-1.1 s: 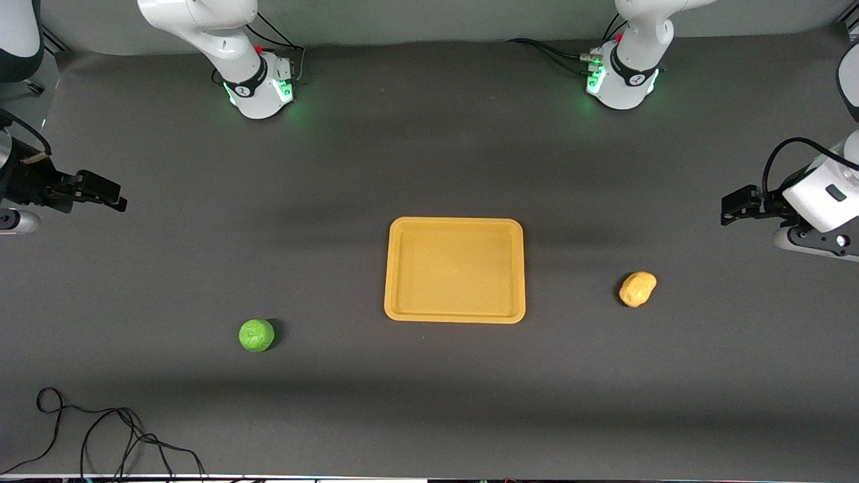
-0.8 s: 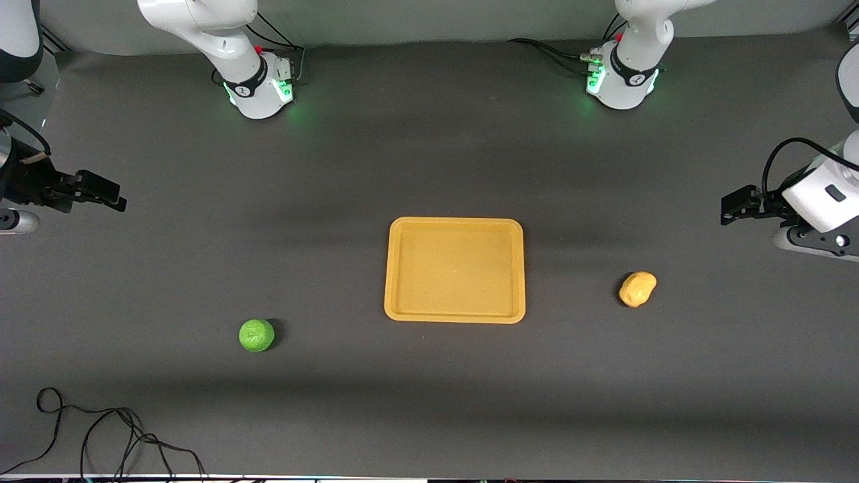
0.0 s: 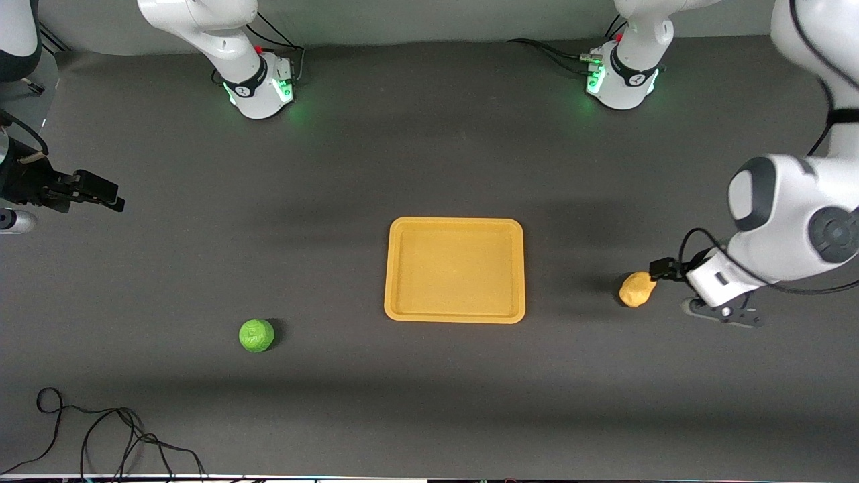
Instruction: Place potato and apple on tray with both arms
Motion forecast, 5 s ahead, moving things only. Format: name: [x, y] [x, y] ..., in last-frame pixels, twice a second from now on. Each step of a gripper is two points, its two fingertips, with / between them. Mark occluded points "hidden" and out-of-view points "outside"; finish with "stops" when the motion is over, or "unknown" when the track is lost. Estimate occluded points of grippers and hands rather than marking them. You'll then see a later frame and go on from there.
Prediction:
green apple: [256, 335] [256, 335] [256, 335] [256, 335] [256, 335] [254, 335] [249, 334] [224, 318] [199, 300] [239, 250] [385, 217]
yellow potato: [638, 288] [638, 288] [633, 287] [608, 284] [545, 284] [523, 281] [505, 279] stops
robot's left gripper: [654, 277]/[695, 286] [629, 282]/[662, 292] [620, 284]/[650, 293] [602, 291]/[624, 293] [510, 284]/[533, 282] [491, 282]/[512, 278] [492, 281]/[513, 277] [490, 281]/[523, 276] [518, 287]/[556, 280] [635, 264]/[684, 266] [685, 244]/[738, 249]
robot's right gripper: [71, 208]/[121, 207] [78, 213]/[129, 211] [115, 257]/[167, 251] [154, 296]/[202, 289] [199, 326]/[240, 321] [224, 337]/[261, 333] [237, 341]/[265, 338] [232, 343]/[259, 340] [181, 305]/[213, 301] [210, 259]/[245, 255] [379, 212]/[412, 215]

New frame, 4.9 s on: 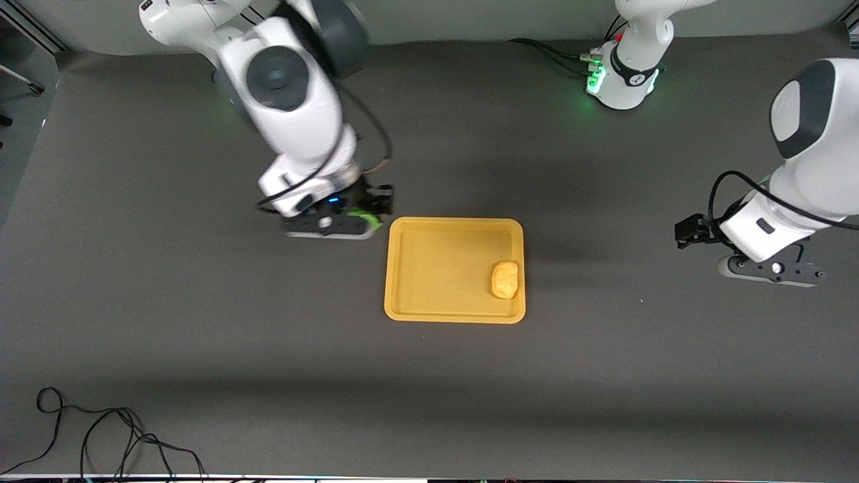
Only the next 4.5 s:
green apple: [360, 216] [447, 219] [453, 253] [451, 269] stops
robot's left gripper: [681, 244]/[732, 250] [702, 245]/[754, 248] [723, 243]/[777, 244] [736, 228]/[791, 230] [746, 215]/[801, 216] [742, 214]/[796, 215] stops
robot's right gripper: [343, 218]/[377, 219] [425, 221]/[456, 224] [435, 259]/[462, 262] [436, 272]/[461, 274] [430, 270]/[467, 274] [383, 223]/[429, 232] [242, 195]/[297, 200] [82, 201]/[138, 201] [67, 209]/[120, 210] [57, 207]/[110, 209]

